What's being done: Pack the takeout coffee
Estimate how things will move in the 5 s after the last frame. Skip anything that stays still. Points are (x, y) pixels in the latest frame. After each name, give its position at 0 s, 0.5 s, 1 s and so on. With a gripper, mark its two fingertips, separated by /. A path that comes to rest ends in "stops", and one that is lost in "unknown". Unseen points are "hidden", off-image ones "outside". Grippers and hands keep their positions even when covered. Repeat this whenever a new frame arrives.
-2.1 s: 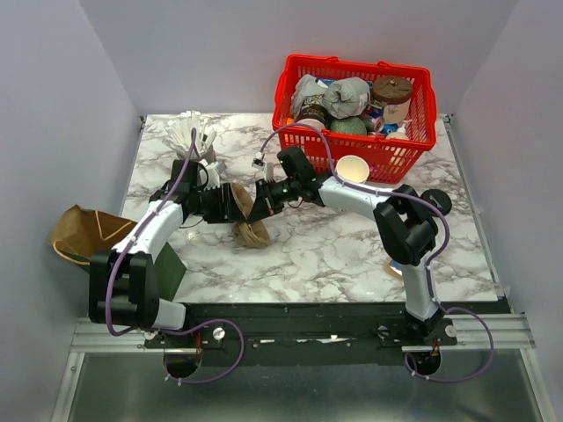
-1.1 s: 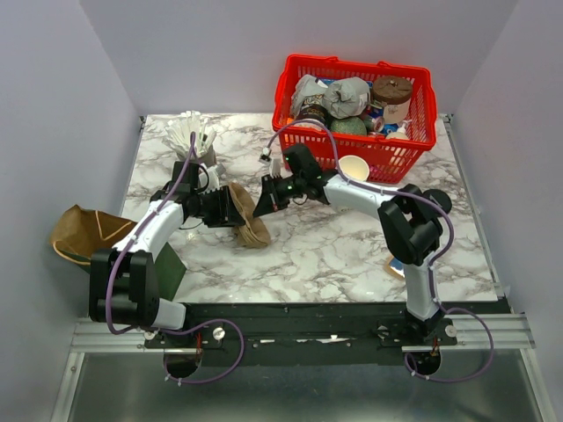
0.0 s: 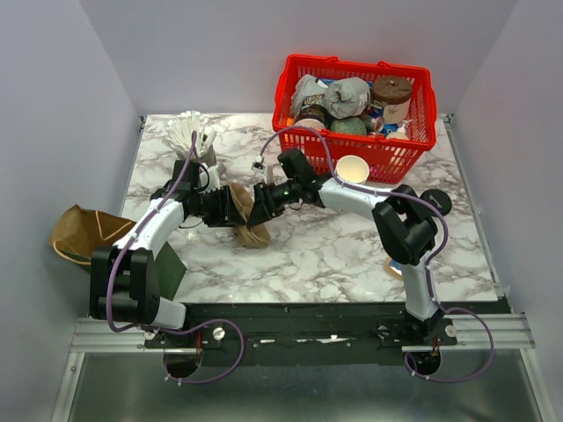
brown pulp cup carrier: (250, 215) (250, 215) (250, 215) (251, 213) (254, 210) (263, 194) (260, 188) (284, 209) (315, 236) (343, 254) (356, 260)
brown pulp cup carrier: (246, 217) (246, 217) (246, 217) (246, 216) (246, 215) (260, 204) stops
robot's left gripper: (234, 224)/(243, 222) (234, 224)/(243, 222) (234, 224)/(243, 222) (234, 221)/(242, 220) (233, 220)/(242, 219) (227, 228)/(236, 227) (230, 214)/(240, 212) (228, 209)/(238, 206) (224, 212)/(233, 213) (224, 226)/(231, 233) (229, 228)/(234, 236)
robot's right gripper: (246, 227)/(251, 224) (246, 226)/(250, 224) (247, 226)/(249, 225) (257, 214)/(257, 214) (262, 205)/(262, 205) (266, 193)/(266, 193) (268, 188)/(268, 188) (283, 180)/(283, 180) (333, 236)/(333, 236) (365, 270)/(365, 270) (384, 293)/(377, 264)

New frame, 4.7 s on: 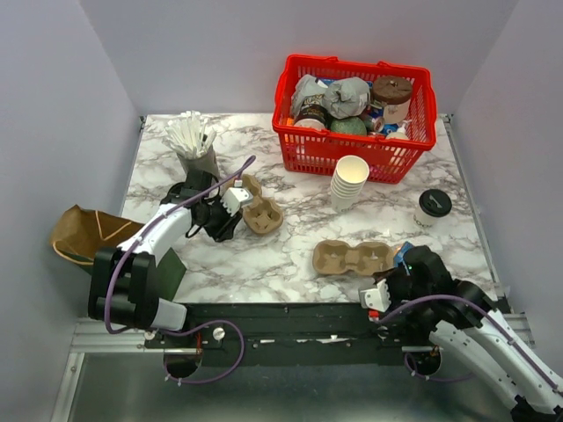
brown pulp cup carrier: (256, 204) (257, 205) (269, 178) (269, 169) stops
green paper bag: (119, 253) (119, 253) (119, 253) (119, 253) (119, 253) (119, 253) (119, 253) (119, 253) (119, 255) (124, 248) (128, 244)
robot's left gripper: (227, 228)/(232, 237) (233, 222)/(238, 230) (252, 190)/(259, 196) (246, 190)/(257, 201) (180, 130)/(197, 155) (138, 178)/(149, 209) (129, 179)/(143, 208) (62, 172)/(95, 188) (65, 199)/(93, 221) (78, 198)/(98, 220) (87, 190)/(100, 209)
robot's right gripper: (373, 275)/(373, 275) (384, 289)/(379, 258) (365, 246)/(375, 214) (358, 233)/(372, 201) (325, 213)/(341, 185) (310, 209)/(324, 182) (309, 214)/(323, 188) (295, 204)/(308, 181) (288, 198)/(301, 177) (289, 201)/(301, 181) (290, 203)/(303, 183)

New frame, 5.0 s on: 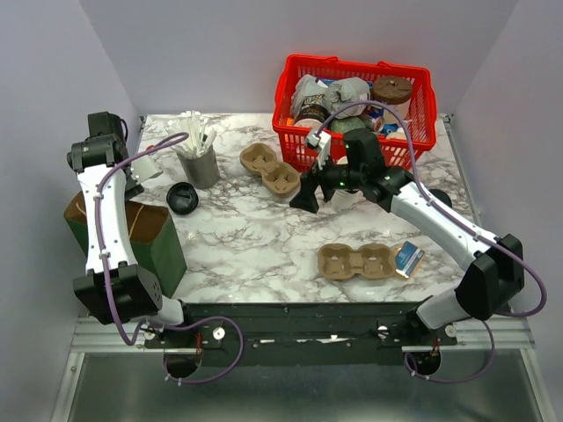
green paper bag: (128, 244) (133, 247) (144, 241) (156, 235) (167, 229) (175, 229) (184, 226) (212, 213) (247, 198) stops
robot's left gripper: (87, 190)/(100, 209) (102, 190)/(108, 208) (115, 192)/(119, 202) (151, 213)/(159, 221) (170, 212)/(181, 221) (185, 214)/(195, 223) (189, 212)/(201, 223) (177, 173)/(199, 191) (183, 179)/(206, 197) (194, 179)/(217, 196) (212, 176)/(226, 188)
robot's right gripper: (290, 203)/(303, 183) (291, 204)/(304, 183) (290, 202)/(303, 181) (218, 197)/(225, 172) (204, 189)/(217, 173) (192, 192)/(209, 186) (207, 194)/(213, 192) (247, 179)/(247, 179) (277, 170)/(277, 170) (280, 172)/(280, 172) (281, 173)/(281, 173)

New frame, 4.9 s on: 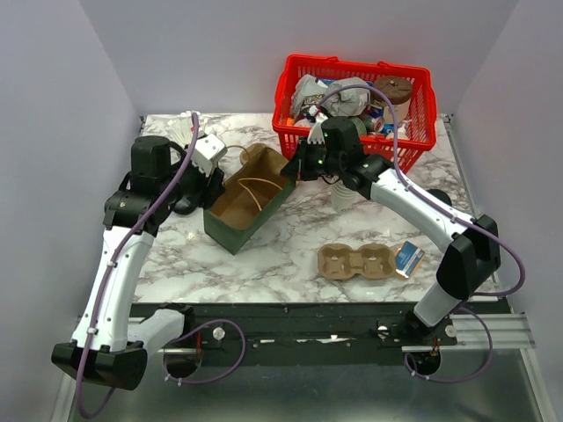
brown pulp cup carrier: (357, 261) (357, 261) (357, 261) (357, 261) (357, 261) (357, 261) (357, 261) (357, 261) (357, 262) (354, 255) (339, 232)
green paper bag: (249, 199) (248, 199) (249, 194) (247, 208) (249, 216) stops
robot's left gripper: (211, 175)/(226, 188) (228, 186)/(228, 186) (227, 177)/(227, 177) (226, 192)/(226, 192) (229, 200)/(229, 200) (230, 200)/(230, 200) (230, 201)/(230, 201) (231, 201)/(231, 201) (232, 201)/(232, 201) (233, 202)/(233, 202) (231, 206)/(231, 206)
robot's right gripper: (281, 173)/(281, 173) (276, 172)/(287, 169) (273, 167)/(277, 153) (322, 231)/(320, 215) (355, 270)/(349, 252) (357, 265)/(353, 250) (357, 265)/(353, 250) (357, 268)/(355, 252) (355, 267)/(354, 252) (352, 253)/(352, 253) (339, 244)/(339, 244)

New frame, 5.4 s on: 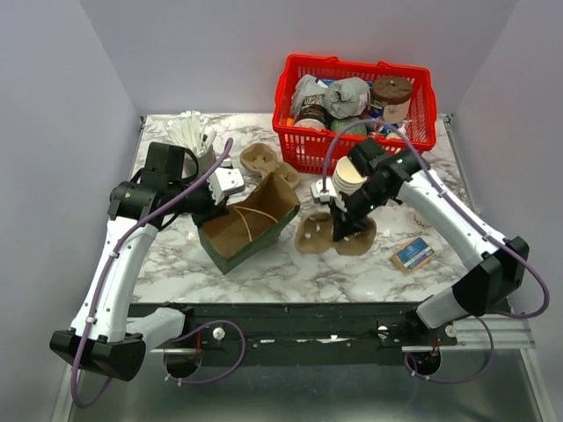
brown pulp cup carrier: (335, 234) (297, 178) (284, 193) (271, 209) (272, 215) (281, 213) (277, 207) (271, 217) (269, 235) (274, 246) (281, 251)
green paper bag: (248, 223) (252, 229) (255, 229) (257, 230) (260, 233) (262, 237) (260, 230) (260, 216) (265, 224) (273, 246) (278, 249)
robot's left gripper: (229, 212)/(229, 212) (231, 214)/(231, 214) (233, 214)/(233, 214) (234, 214)/(234, 214) (233, 216)/(233, 216) (232, 218)/(232, 218) (233, 217)/(233, 217) (235, 212)/(235, 212) (244, 222)/(244, 222) (248, 231)/(248, 231) (250, 227)/(252, 234)
robot's right gripper: (333, 238)/(333, 238) (299, 185)/(299, 185) (270, 199)/(270, 199) (267, 212)/(267, 212) (273, 228)/(273, 228) (283, 221)/(283, 221) (277, 211)/(277, 211) (270, 228)/(270, 228) (273, 242)/(273, 242) (273, 246)/(273, 246) (277, 253)/(277, 253)

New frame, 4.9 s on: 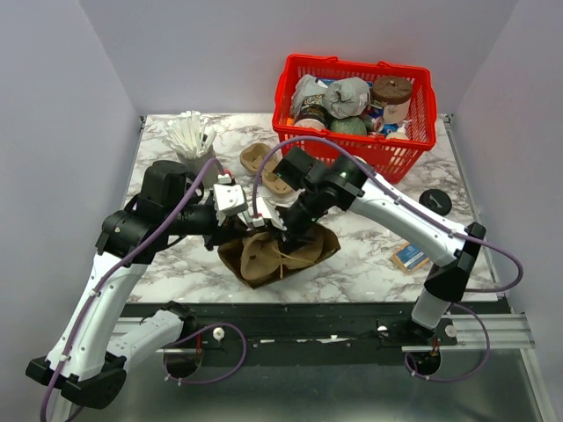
brown pulp cup carrier: (281, 251) (280, 248) (279, 245) (278, 244) (280, 235) (281, 227) (280, 224) (281, 235) stops
green paper bag: (278, 249) (279, 248) (280, 247) (281, 246) (283, 241) (285, 235) (284, 230) stops
robot's left gripper: (250, 230)/(250, 233) (248, 220)/(252, 232) (230, 222)/(236, 234) (247, 234)/(251, 240) (250, 232)/(250, 232) (248, 216)/(248, 216) (249, 209)/(249, 209) (238, 180)/(248, 181) (242, 176)/(253, 188) (262, 189)/(263, 191) (249, 196)/(249, 196)
robot's right gripper: (281, 254)/(281, 254) (276, 252)/(276, 252) (278, 250)/(278, 250) (279, 248)/(279, 248) (289, 263)/(277, 233) (301, 237)/(297, 196) (300, 210)/(307, 174) (299, 207)/(307, 172) (311, 235)/(307, 199) (307, 242)/(298, 214) (327, 249)/(321, 211)

